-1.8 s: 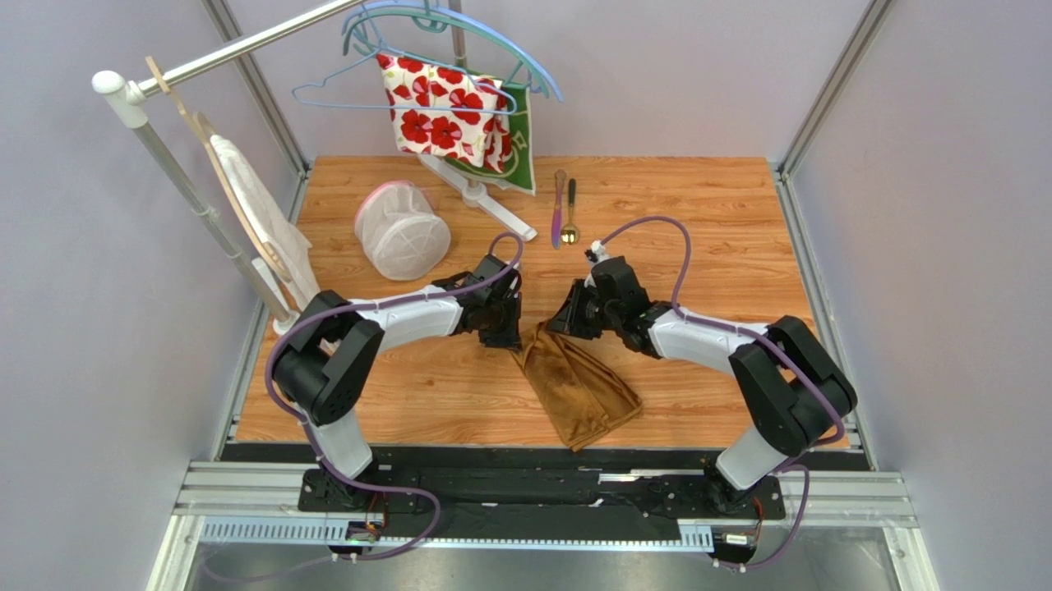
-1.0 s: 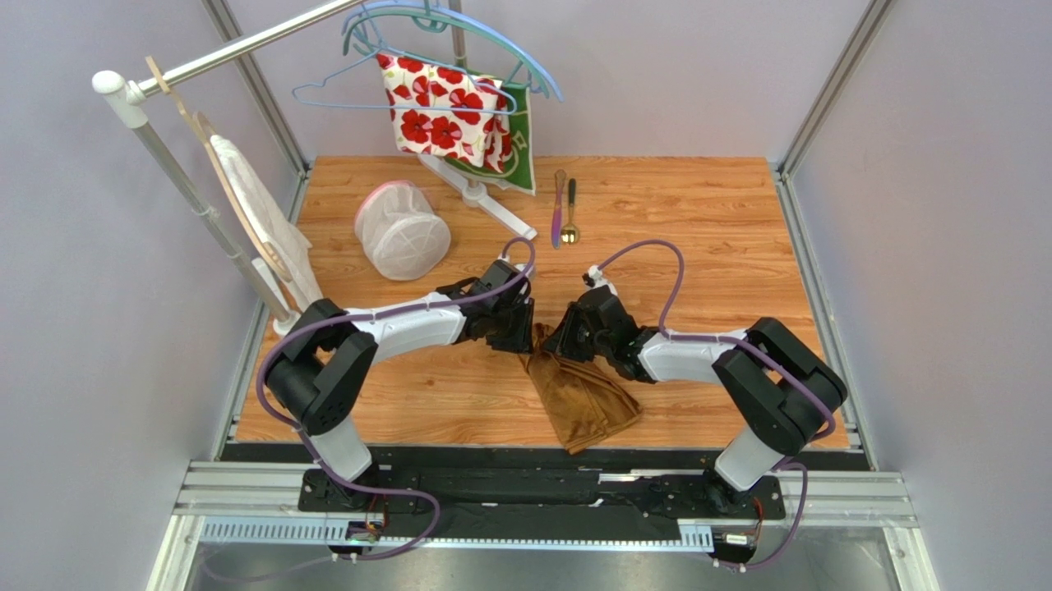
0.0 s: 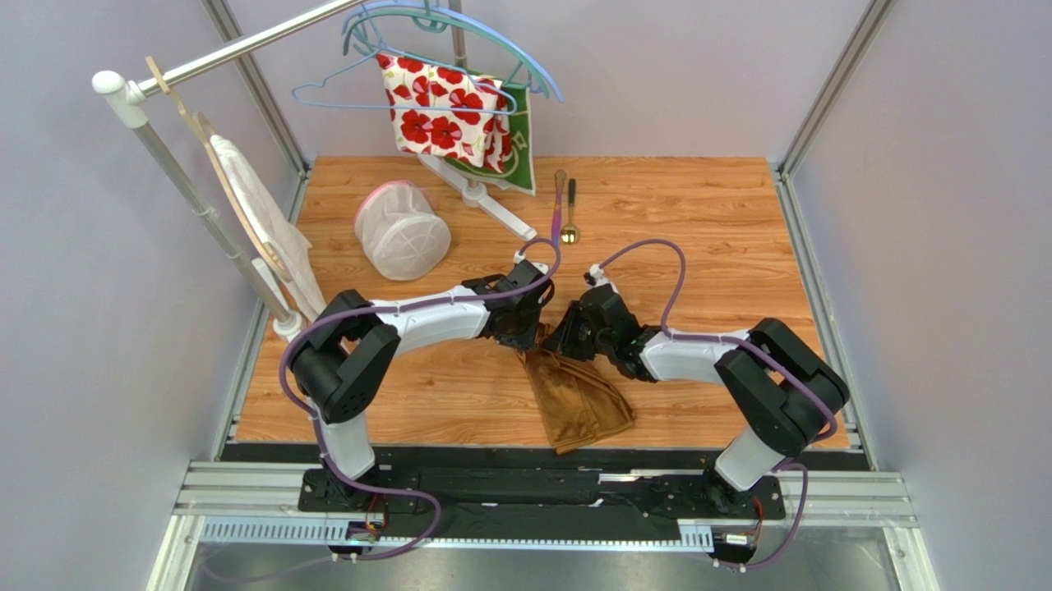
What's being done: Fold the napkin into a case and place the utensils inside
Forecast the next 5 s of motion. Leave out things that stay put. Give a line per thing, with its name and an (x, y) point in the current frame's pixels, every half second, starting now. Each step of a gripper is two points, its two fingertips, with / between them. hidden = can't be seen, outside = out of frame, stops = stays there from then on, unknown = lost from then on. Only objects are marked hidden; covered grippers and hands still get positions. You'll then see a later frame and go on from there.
brown cloth napkin: (574, 389) (573, 389) (571, 390) (569, 397) (564, 400) (560, 397) (559, 392) (559, 388) (559, 383) (562, 373) (561, 364)
robot's left gripper: (526, 345)/(526, 345) (524, 337)/(531, 339) (528, 344)/(528, 344) (530, 348)/(530, 348) (536, 345)/(536, 345) (537, 345)/(537, 345) (538, 345)/(538, 345) (536, 345)/(536, 345) (534, 343)/(534, 343) (526, 344)/(527, 345) (503, 315)/(508, 315)
robot's right gripper: (545, 344)/(545, 344) (547, 340)/(547, 341) (545, 340)/(545, 340) (540, 350)/(541, 350) (543, 348)/(544, 348) (536, 347)/(537, 347) (533, 338)/(533, 339) (530, 337)/(530, 337) (527, 334)/(528, 334) (518, 327)/(521, 329) (508, 328)/(513, 331)

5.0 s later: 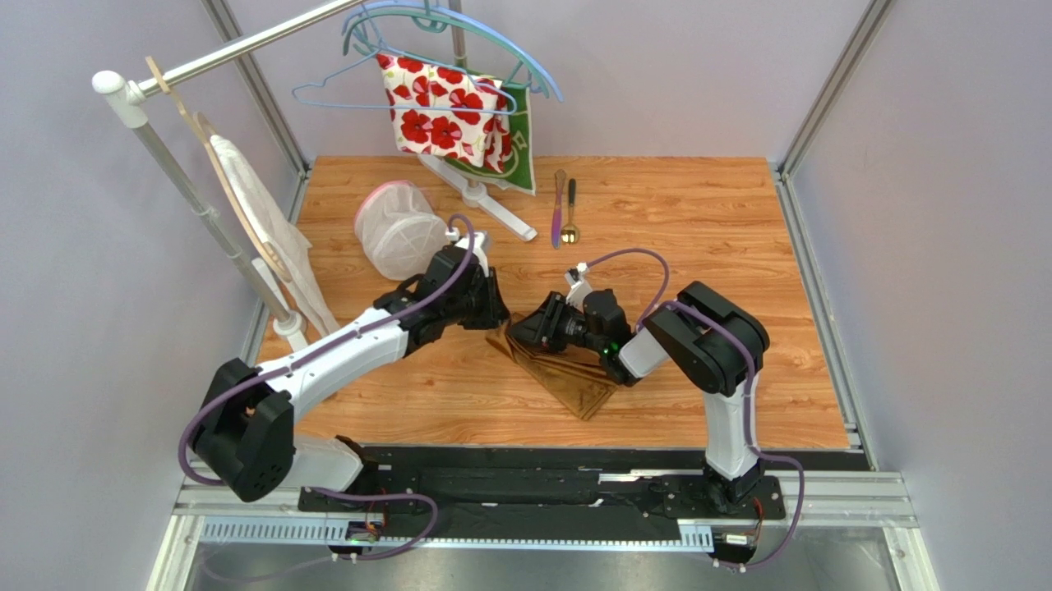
robot's left gripper: (503, 315)/(508, 315) (494, 341)/(502, 341) (501, 336)/(510, 336) (501, 322)/(510, 321) (500, 327)/(508, 327) (510, 329)/(510, 329) (521, 333)/(521, 333) (511, 324)/(511, 324) stops
robot's right gripper: (508, 328)/(513, 331) (506, 331)/(512, 335) (515, 330)/(517, 332) (514, 331)/(514, 331) (514, 331)/(514, 331) (513, 330)/(513, 330) (511, 336)/(512, 336) (507, 339)/(508, 340) (517, 345)/(517, 345) (536, 344)/(536, 344) (530, 342)/(530, 342)

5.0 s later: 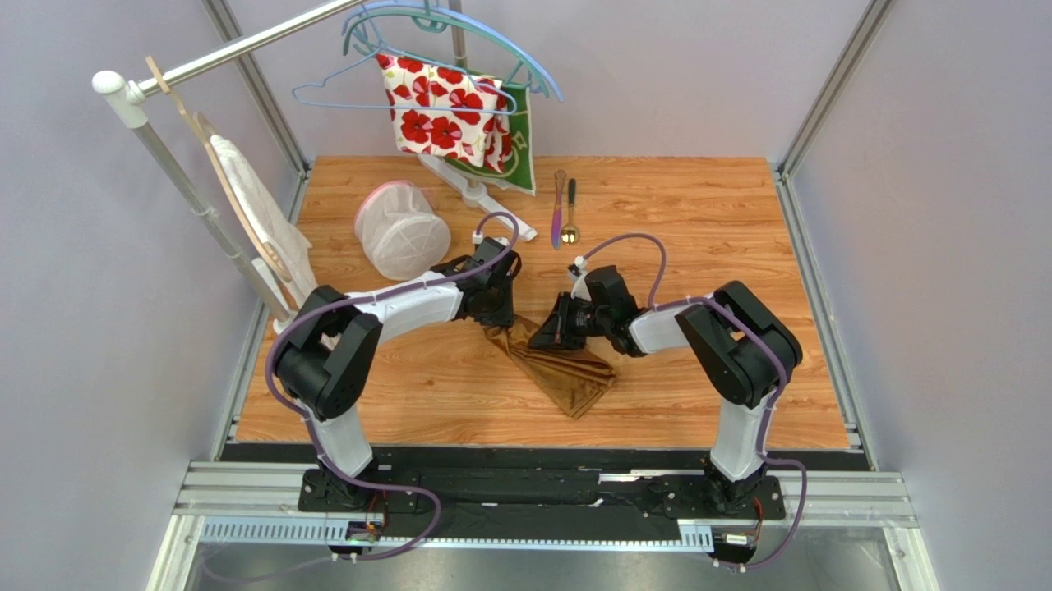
robot's left gripper: (506, 321)/(512, 321) (500, 312)/(511, 311) (494, 334)/(494, 334) (508, 342)/(508, 342) (492, 340)/(516, 341) (523, 358)/(525, 358) (530, 370)/(552, 367) (537, 388)/(561, 383) (539, 388)/(564, 382) (537, 385)/(563, 379) (547, 382)/(563, 379)

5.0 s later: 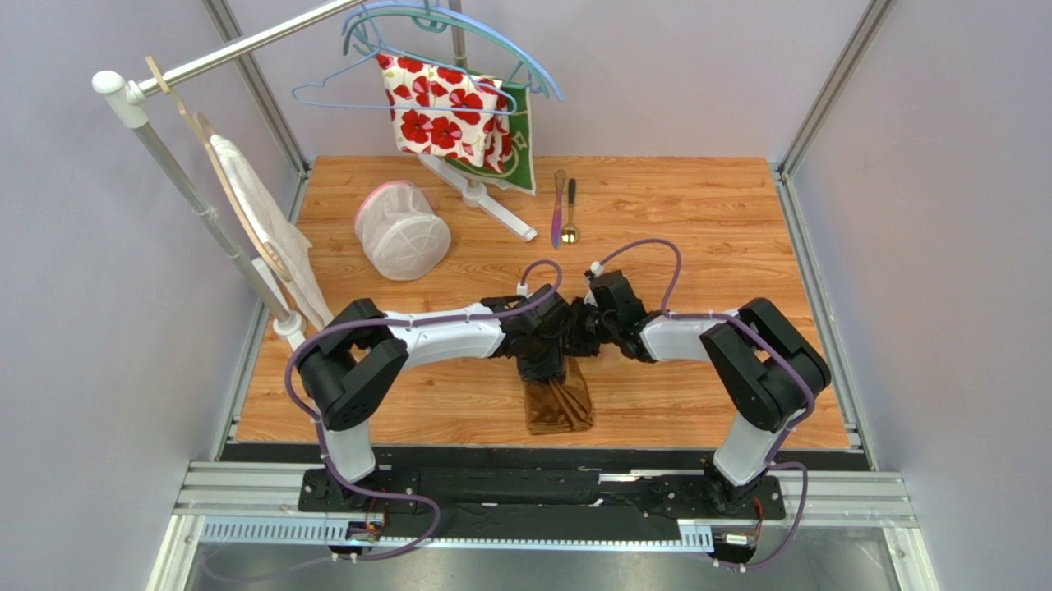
robot's left gripper: (549, 381)/(563, 380) (558, 371)/(558, 371) (562, 368)/(562, 368) (562, 370)/(562, 370) (562, 369)/(562, 369) (561, 368)/(561, 368) (564, 365)/(564, 365) (565, 364)/(565, 364) (564, 363)/(567, 362) (536, 344)/(541, 342) (534, 390)/(534, 390)
robot's right gripper: (545, 348)/(545, 348) (547, 344)/(548, 345) (575, 349)/(593, 354) (576, 398)/(602, 393) (566, 397)/(592, 385) (570, 389)/(596, 378) (564, 403)/(591, 386) (571, 405)/(592, 390) (584, 395)/(584, 395) stops

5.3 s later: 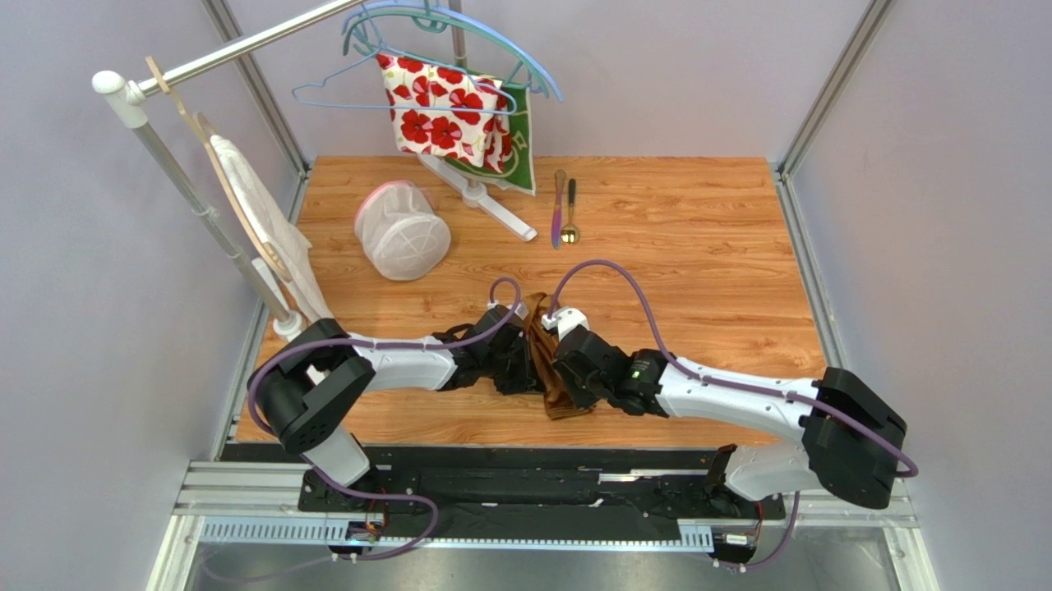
robot's left gripper: (545, 390)/(545, 390) (547, 393)/(547, 393) (548, 394)/(548, 394) (529, 385)/(529, 385) (566, 343)/(566, 343) (568, 350)/(568, 350) (559, 346)/(559, 346) (557, 343)/(557, 343) (556, 344)/(560, 344) (557, 341)/(557, 341) (547, 340)/(547, 340)
robot's right gripper: (570, 389)/(570, 389) (556, 401)/(557, 400) (550, 401)/(551, 400) (536, 400)/(552, 398) (549, 399)/(555, 399) (559, 400)/(559, 400) stops

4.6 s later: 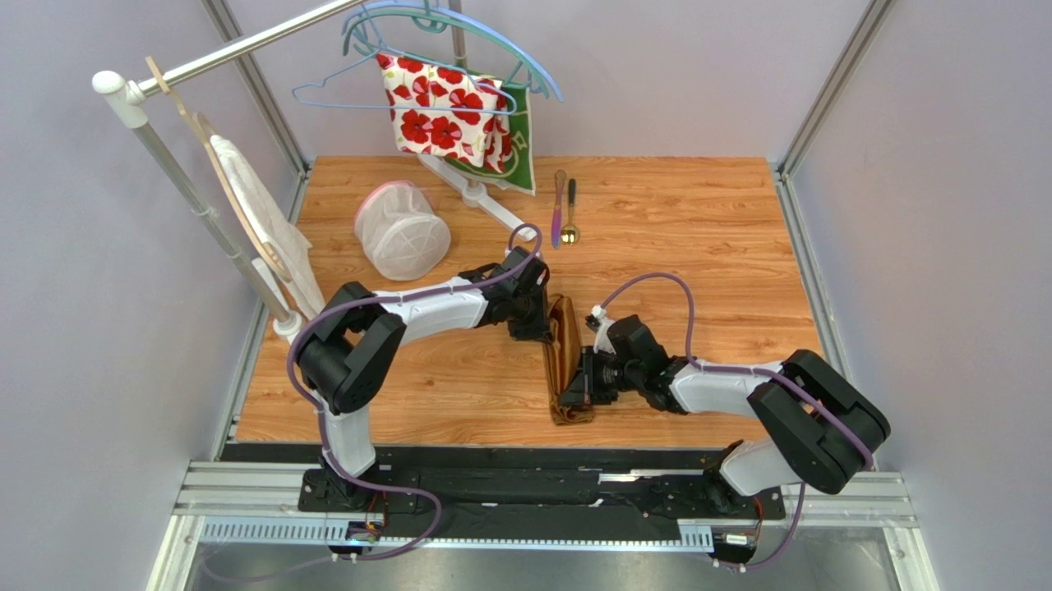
robot's left gripper: (551, 339)/(551, 339) (546, 345)/(546, 345) (547, 344)/(547, 344) (549, 344)/(549, 344) (548, 341)/(548, 341) (540, 340)/(546, 339) (545, 291)/(556, 293) (537, 305)/(550, 308) (540, 312)/(541, 313) stops
robot's right gripper: (559, 401)/(560, 401) (560, 402)/(561, 402) (566, 342)/(569, 343) (553, 333)/(553, 333) (542, 323)/(543, 323) (559, 307)/(560, 307) (555, 311)/(556, 311) (553, 307)/(553, 307) (546, 316)/(546, 316) (543, 321)/(544, 321) (563, 318)/(563, 318)

